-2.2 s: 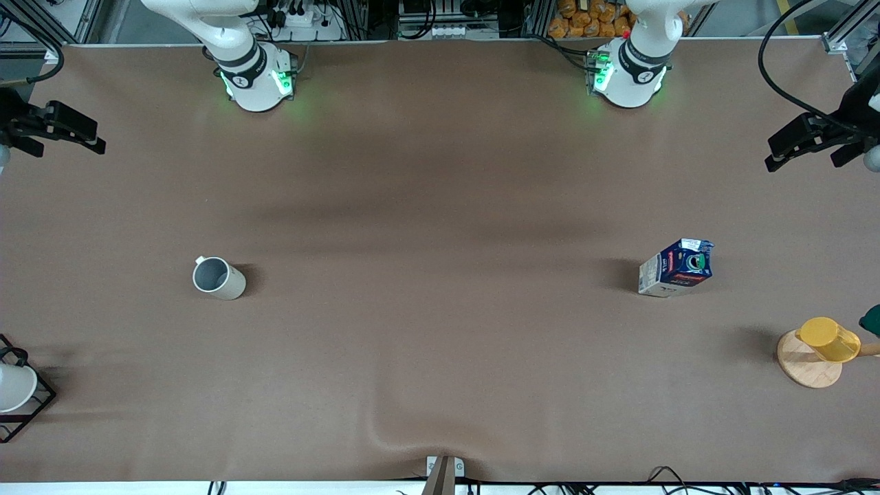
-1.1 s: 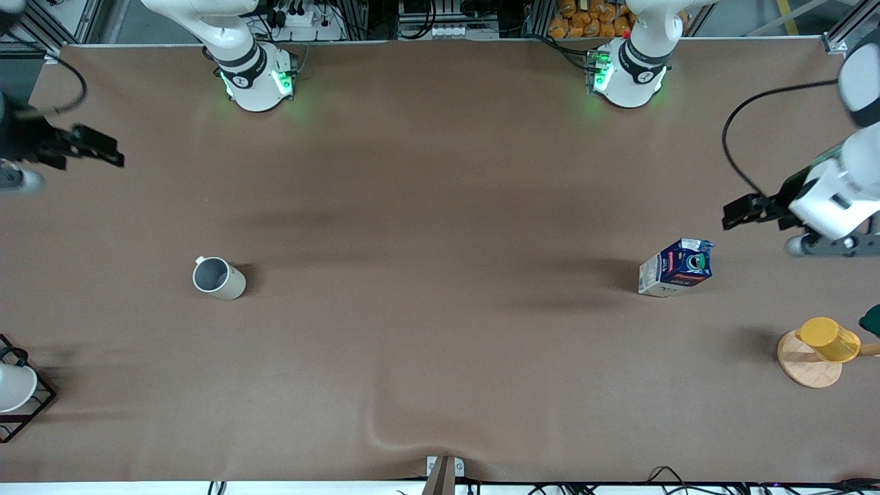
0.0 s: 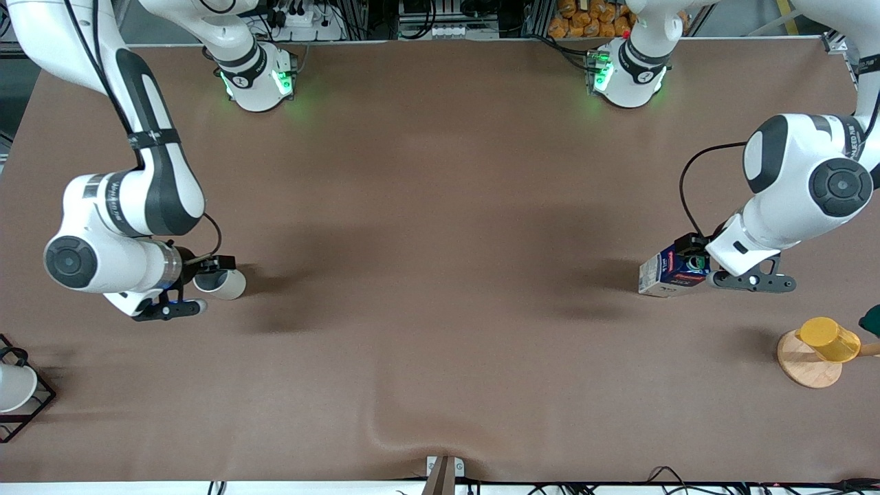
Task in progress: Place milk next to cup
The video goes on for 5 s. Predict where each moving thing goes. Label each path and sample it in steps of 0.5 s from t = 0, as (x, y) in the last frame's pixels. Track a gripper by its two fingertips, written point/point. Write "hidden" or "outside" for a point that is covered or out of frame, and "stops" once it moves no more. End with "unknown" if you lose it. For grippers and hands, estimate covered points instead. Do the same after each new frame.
grey mug: (220, 278) (220, 278) (220, 278) (219, 278) (234, 278) (294, 269) (348, 258) hidden hidden (411, 254) (407, 254)
blue and white milk carton: (675, 268) (675, 268) (675, 268) (675, 268) (674, 270) (670, 272) (663, 272) (644, 267) (602, 259) (560, 247) (517, 229)
robot's left gripper: (682, 257)/(728, 261) (676, 261)/(720, 265) (673, 260)/(717, 264) (679, 262)/(707, 264) (682, 265)/(703, 266) (679, 264)/(700, 266) (674, 261)/(697, 264) (660, 259)/(683, 261) (615, 250)/(637, 250) (562, 232)/(584, 231) (519, 213)/(539, 213)
robot's right gripper: (189, 270)/(229, 265) (204, 279)/(242, 274) (212, 279)/(248, 274) (224, 280)/(234, 279) (236, 277)/(238, 277) (306, 271)/(308, 271) (380, 242)/(382, 242) (414, 243)/(416, 243) (419, 255)/(421, 255) (413, 253)/(435, 259) (384, 251)/(422, 262)

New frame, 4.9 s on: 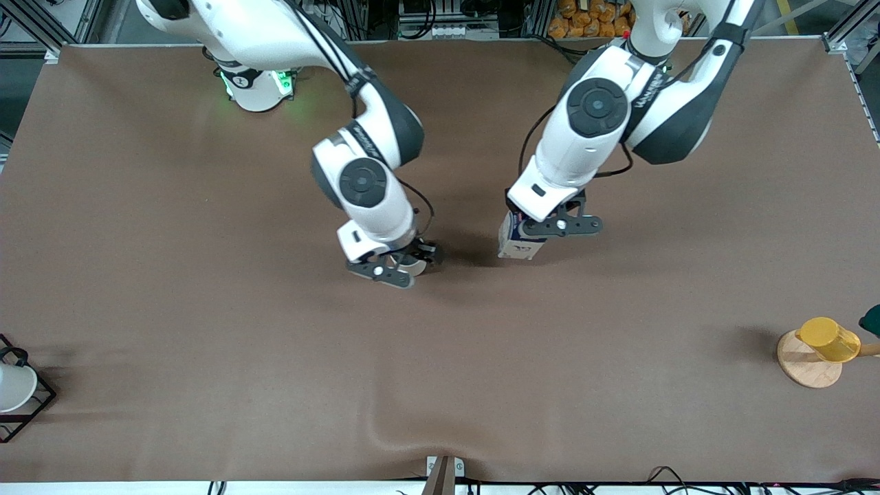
blue and white milk carton: (524, 232) (478, 214) (458, 210) (439, 208) (421, 205) (416, 205) (413, 208) stops
robot's left gripper: (524, 216)/(545, 215) (474, 194)/(494, 196) (435, 189)/(455, 191) (417, 189)/(435, 189) (408, 192)/(426, 190) (404, 192)/(422, 190) (401, 195)/(419, 193) (392, 196)/(428, 192) (390, 185)/(434, 180) (518, 177)/(568, 157) (691, 182)/(743, 157)
robot's right gripper: (394, 251)/(431, 262) (310, 265)/(352, 270) (189, 271)/(233, 269) (103, 231)/(154, 222) (44, 185)/(100, 178) (39, 171)/(95, 165) (37, 166)/(93, 159) (27, 163)/(83, 159) (26, 163)/(82, 159) (20, 163)/(78, 159) (17, 163)/(76, 158)

